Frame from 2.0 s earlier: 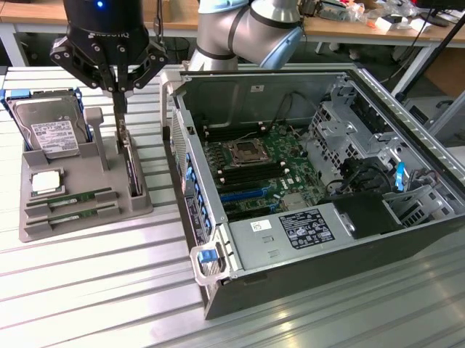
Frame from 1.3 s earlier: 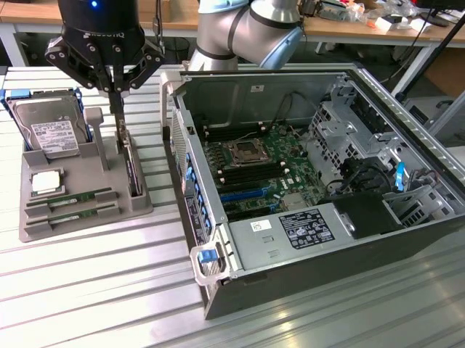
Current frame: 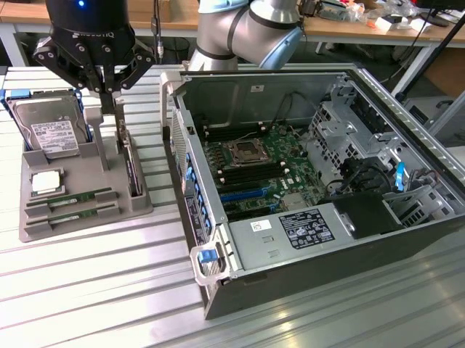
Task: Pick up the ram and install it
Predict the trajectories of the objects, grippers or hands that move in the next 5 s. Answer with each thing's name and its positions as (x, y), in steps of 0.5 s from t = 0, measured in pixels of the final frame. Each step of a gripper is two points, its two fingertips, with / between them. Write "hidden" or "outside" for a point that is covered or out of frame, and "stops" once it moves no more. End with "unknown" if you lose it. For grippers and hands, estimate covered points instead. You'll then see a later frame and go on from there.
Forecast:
gripper: (112, 109)/(111, 109) (109, 109)/(109, 109) (105, 110)/(104, 110) (100, 110)/(99, 110) (96, 110)/(96, 110) stops

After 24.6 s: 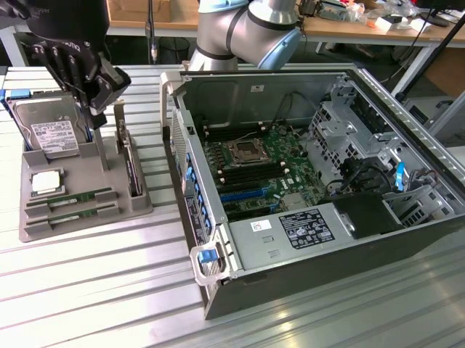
gripper: (94, 123)/(94, 123) (94, 129)/(94, 129) (95, 135)/(95, 135) (96, 142)/(96, 142) (96, 147)/(96, 147) (97, 151)/(97, 151) (98, 157)/(98, 157) (98, 158)/(98, 158) (98, 153)/(98, 163) (91, 156)/(90, 166) (87, 160)/(86, 170)

